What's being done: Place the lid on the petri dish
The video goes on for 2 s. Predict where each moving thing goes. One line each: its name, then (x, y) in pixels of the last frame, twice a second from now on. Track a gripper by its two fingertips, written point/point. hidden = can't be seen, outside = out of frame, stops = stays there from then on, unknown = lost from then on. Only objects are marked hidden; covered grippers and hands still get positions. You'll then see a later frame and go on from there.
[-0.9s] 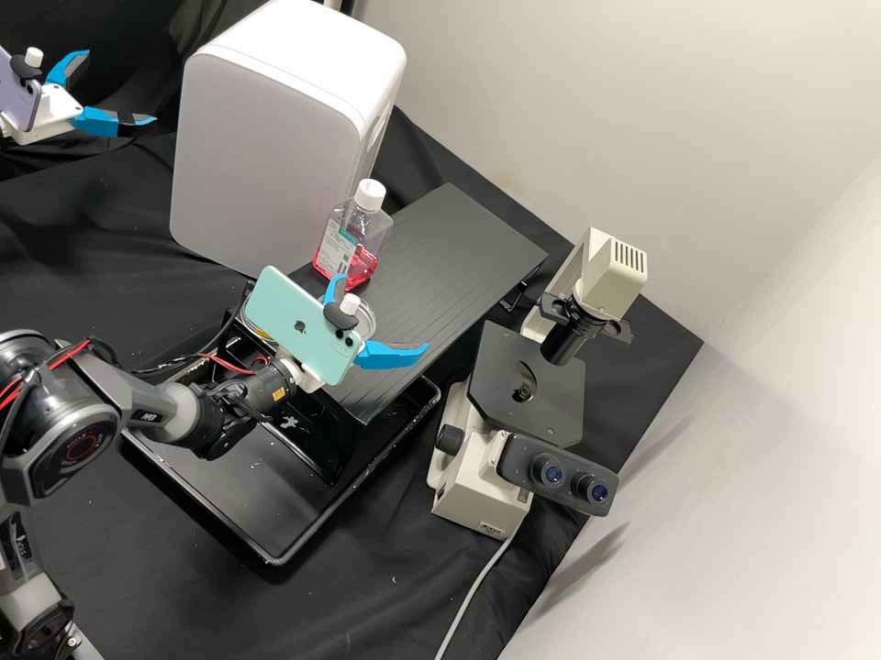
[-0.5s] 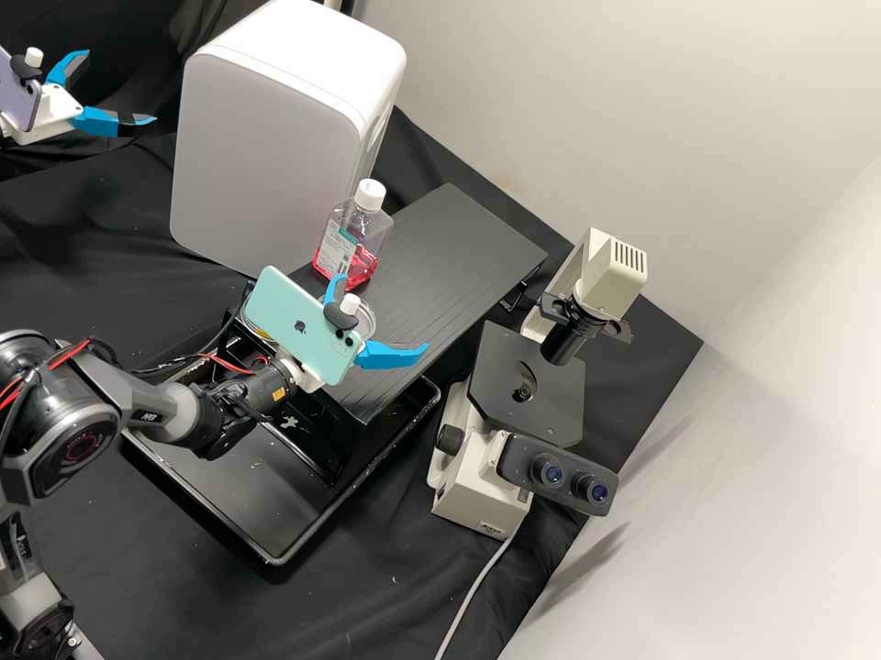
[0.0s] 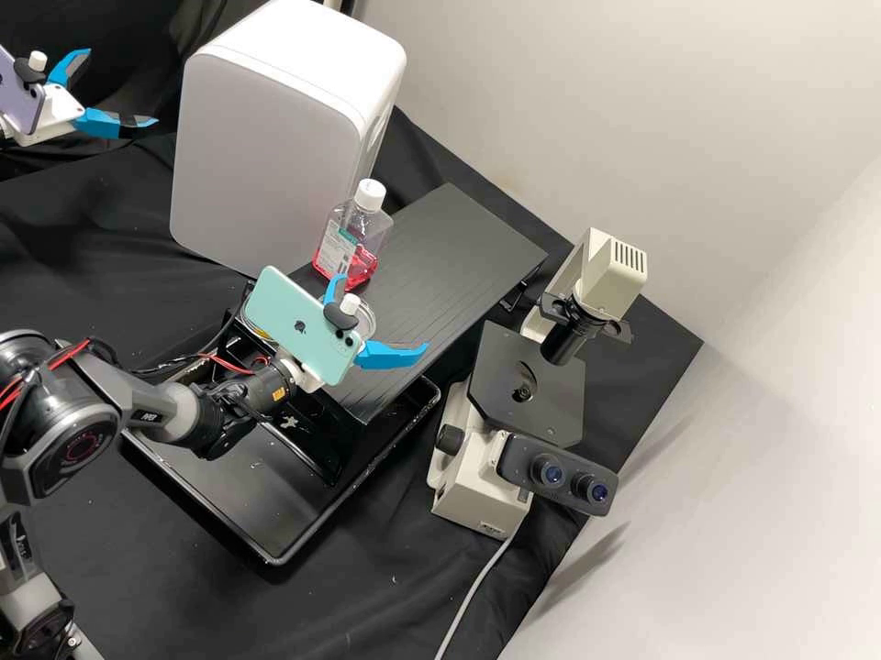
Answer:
robot's left gripper: (149, 124)/(82, 58) (168, 152)/(107, 74) (158, 177)/(102, 97) (132, 223)/(108, 152) (111, 258)/(110, 184)

